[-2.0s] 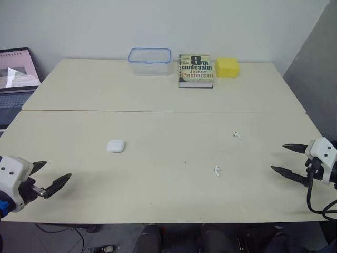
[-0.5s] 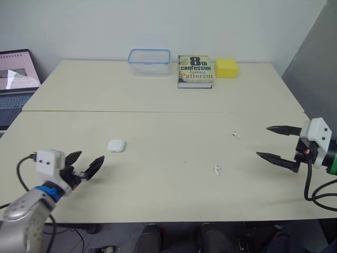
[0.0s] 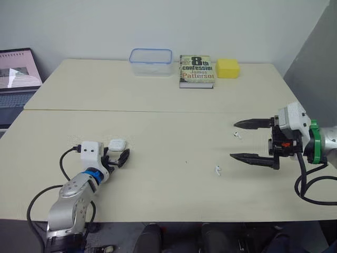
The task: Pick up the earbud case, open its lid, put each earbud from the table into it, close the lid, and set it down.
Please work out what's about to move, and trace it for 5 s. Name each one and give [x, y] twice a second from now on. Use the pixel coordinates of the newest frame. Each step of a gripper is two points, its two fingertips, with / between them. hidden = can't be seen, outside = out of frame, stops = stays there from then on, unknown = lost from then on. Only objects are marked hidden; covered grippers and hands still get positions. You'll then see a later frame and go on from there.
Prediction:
white earbud case: [116, 146] [116, 146] [131, 155] [184, 152] [184, 151] [184, 151] [193, 154] [198, 157] [197, 158] stops
left gripper: [107, 148]/[129, 149] [107, 144]/[125, 145] [123, 152]/[141, 158] [184, 141]/[189, 163] [184, 140]/[189, 163] [184, 140]/[189, 162] [175, 141]/[182, 164] [184, 143]/[193, 166] [189, 143]/[197, 166] [192, 151]/[195, 164] [192, 154]/[195, 165]
right gripper: [233, 125]/[230, 154] [229, 123]/[226, 153] [227, 123]/[224, 151] [192, 149]/[185, 162] [190, 151]/[181, 160] [190, 152]/[182, 158] [198, 153]/[194, 161] [201, 152]/[200, 162] [200, 152]/[199, 163] [199, 154]/[199, 165] [198, 154]/[199, 165]

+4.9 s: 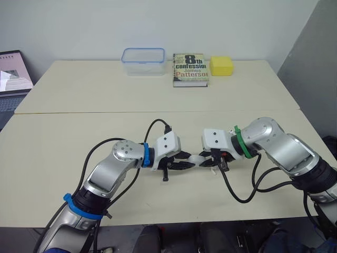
white earbud case: [196, 160] [194, 158] [194, 158] [188, 153] [184, 150] [184, 150] [185, 150] [185, 148] [182, 144] [172, 138] [163, 132]
left gripper: [192, 154]/[195, 164] [191, 151]/[195, 167] [191, 153]/[196, 164] [186, 150]/[191, 159] [183, 148]/[188, 155] [183, 148]/[188, 155] [183, 148]/[188, 155] [184, 148]/[189, 155] [181, 145]/[187, 152] [172, 139]/[178, 145] [163, 134]/[169, 138]
right gripper: [199, 154]/[199, 165] [197, 152]/[197, 163] [197, 152]/[197, 163] [206, 141]/[209, 161] [209, 131]/[213, 158] [200, 128]/[202, 156] [190, 126]/[191, 154] [188, 120]/[188, 149] [205, 121]/[202, 150] [232, 138]/[228, 166] [259, 155]/[253, 183]

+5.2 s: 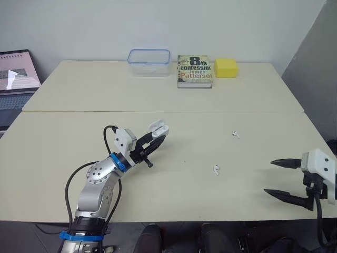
white earbud case: [159, 129] [160, 131] [160, 132] [161, 135] [161, 140] [160, 141] [159, 143] [158, 145] [158, 146] [159, 145] [165, 136]
white earbud: [217, 170] [217, 170] [217, 170] [231, 171] [255, 181] [258, 191] [259, 191] [259, 191] [259, 191] [258, 187] [208, 146]
left gripper: [160, 131]/[166, 135] [160, 133]/[167, 137] [160, 134]/[167, 138] [161, 136]/[167, 141] [161, 141]/[167, 146] [160, 142]/[167, 147] [159, 144]/[166, 149] [158, 146]/[165, 150] [158, 147]/[165, 152] [159, 147]/[166, 151] [165, 138]/[172, 143]
right gripper: [270, 162]/[264, 190] [241, 164]/[229, 177] [222, 166]/[210, 170] [231, 167]/[227, 172] [251, 178]/[252, 185] [251, 185]/[256, 198] [253, 179]/[259, 196] [255, 179]/[259, 196] [254, 183]/[257, 199] [253, 183]/[254, 192] [206, 142]/[204, 149]

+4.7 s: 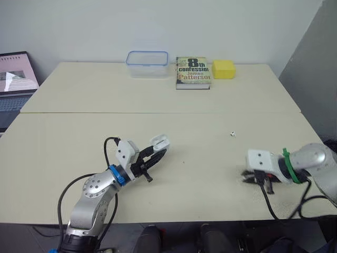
white earbud case: [160, 143] [168, 132] [167, 130] [169, 129] [170, 128] [171, 129] [170, 129] [170, 130] [170, 130] [171, 131] [171, 134]
white earbud: [246, 178] [183, 125] [166, 123] [166, 126] [168, 131] [168, 132] [168, 133] [168, 134] [168, 133] [169, 134] [169, 137]
white earbud: [235, 135] hidden [235, 135] [235, 135] [235, 135] hidden hidden [235, 135] [235, 135] [235, 135] [242, 153]
left gripper: [160, 145]/[167, 149] [167, 134]/[175, 138] [168, 131]/[175, 135] [169, 130]/[176, 135] [170, 130]/[177, 135] [170, 130]/[178, 135] [170, 131]/[177, 136] [170, 132]/[177, 137] [170, 132]/[177, 137] [171, 133]/[178, 137] [170, 135]/[178, 140]
right gripper: [242, 173]/[243, 181] [182, 121]/[179, 127] [167, 118]/[163, 123] [167, 121]/[162, 126] [168, 124]/[160, 132] [200, 117]/[184, 134] [238, 128]/[219, 142] [262, 131]/[242, 142] [245, 128]/[228, 136] [236, 131]/[229, 135] [241, 150]/[238, 155]

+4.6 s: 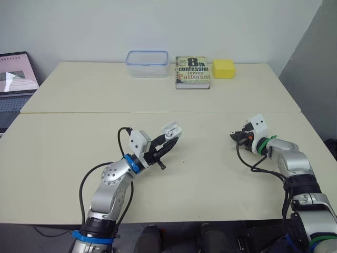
white earbud case: [172, 131] [171, 135] [170, 138] [170, 140] [172, 141] [171, 141] [171, 141] [172, 140] [173, 137] stops
white earbud: [170, 134] [169, 137] [168, 141] [168, 143] [169, 144] [169, 144] [169, 144] [170, 142] [171, 139] stops
white earbud: [235, 135] [244, 158] [253, 181] [258, 189] [258, 189] hidden hidden [224, 152] [199, 135] [178, 127] [177, 131]
left gripper: [171, 133]/[179, 137] [170, 136]/[178, 140] [169, 139]/[177, 144] [169, 141]/[176, 146] [171, 143]/[178, 147] [171, 143]/[178, 147] [170, 143]/[178, 147] [171, 141]/[178, 145] [172, 138]/[180, 142] stops
right gripper: [235, 132]/[230, 135] [242, 155]/[241, 160] [250, 177]/[252, 184] [250, 181]/[255, 194] [251, 178]/[259, 195] [253, 181]/[258, 195] [254, 185]/[257, 192] [226, 156]/[227, 163] [197, 131]/[194, 137] [178, 121]/[174, 128] [177, 126]/[174, 132]

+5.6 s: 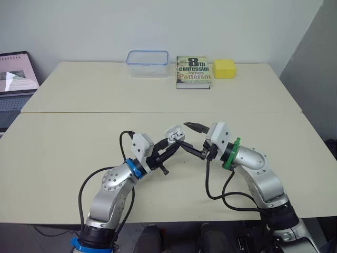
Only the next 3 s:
white earbud case: [175, 135] [197, 149] [204, 157] [205, 161] [198, 163] [187, 162] [182, 161]
white earbud: [173, 138] [193, 150] [200, 157] [201, 160] hidden hidden hidden
white earbud: [180, 134] [202, 150] [210, 158] [211, 161] hidden hidden hidden
left gripper: [174, 137]/[182, 141] [195, 150]/[201, 158] [201, 156]/[207, 166] [201, 159]/[207, 170] [196, 161]/[201, 168] [181, 162]/[186, 171] [168, 163]/[174, 179]
right gripper: [183, 123]/[174, 139] [222, 125]/[213, 139] [218, 137]/[213, 145] [206, 148]/[205, 151] [210, 150]/[209, 152] [212, 150]/[212, 155] [211, 153]/[211, 162]

